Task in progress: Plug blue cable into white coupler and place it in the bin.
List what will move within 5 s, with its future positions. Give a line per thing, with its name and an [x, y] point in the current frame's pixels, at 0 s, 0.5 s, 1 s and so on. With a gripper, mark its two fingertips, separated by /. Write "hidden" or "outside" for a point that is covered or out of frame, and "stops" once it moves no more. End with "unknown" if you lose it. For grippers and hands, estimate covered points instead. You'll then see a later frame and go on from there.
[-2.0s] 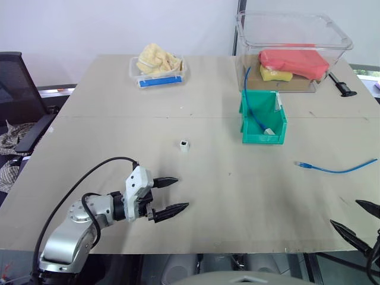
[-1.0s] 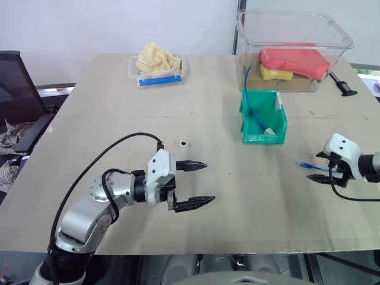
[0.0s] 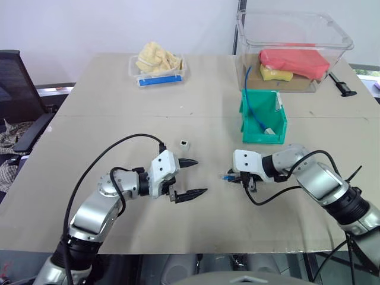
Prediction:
blue network cable: [264, 177] [265, 178] [262, 176] [260, 169] [290, 117] [289, 96] [288, 103] [287, 107] [289, 106] [294, 114] [289, 117]
left gripper: [198, 162]/[208, 189] [216, 164]/[221, 191] [224, 164]/[228, 188] [224, 172]/[226, 176] [244, 128]/[247, 134] [245, 110]/[247, 117] [245, 114]/[247, 121] [243, 118]/[246, 125] [242, 121]/[245, 127] [180, 125]/[191, 142] [176, 140]/[185, 157]
right gripper: [227, 172]/[227, 180] [267, 166]/[256, 196] [293, 182]/[275, 214] [291, 182]/[273, 214] [262, 139]/[249, 142] [248, 121]/[242, 121] [251, 117]/[247, 118] [248, 116]/[244, 117] [249, 118]/[246, 119] [256, 122]/[254, 124] [254, 126]/[251, 128]

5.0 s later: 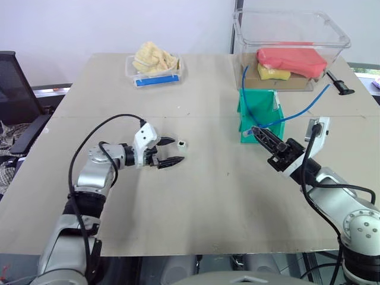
blue network cable: [289, 117] [295, 118] [301, 101] [263, 100] [239, 111] [231, 118] [229, 121] [221, 116] [215, 110] [209, 104] [236, 49]
small white coupler: [184, 145] [180, 147] [207, 145] [240, 163] [239, 165] [239, 166] [239, 166] [238, 160] [236, 154] [234, 147] [265, 99]
left gripper: [176, 140]/[185, 157] [183, 144]/[189, 151] [210, 143]/[216, 151] [242, 161]/[246, 169] [240, 163]/[245, 172] [241, 163]/[246, 172] [241, 163]/[246, 172] [240, 158]/[244, 166] [238, 152]/[243, 159] [236, 145]/[241, 152] [267, 97]/[273, 104]
right gripper: [254, 126]/[251, 128] [256, 127]/[254, 129] [255, 130]/[252, 132] [251, 147]/[248, 152] [241, 153]/[240, 158] [239, 157]/[237, 163] [240, 159]/[239, 164] [248, 153]/[243, 164] [259, 145]/[247, 164] [269, 138]/[252, 164] [308, 147]/[276, 161]

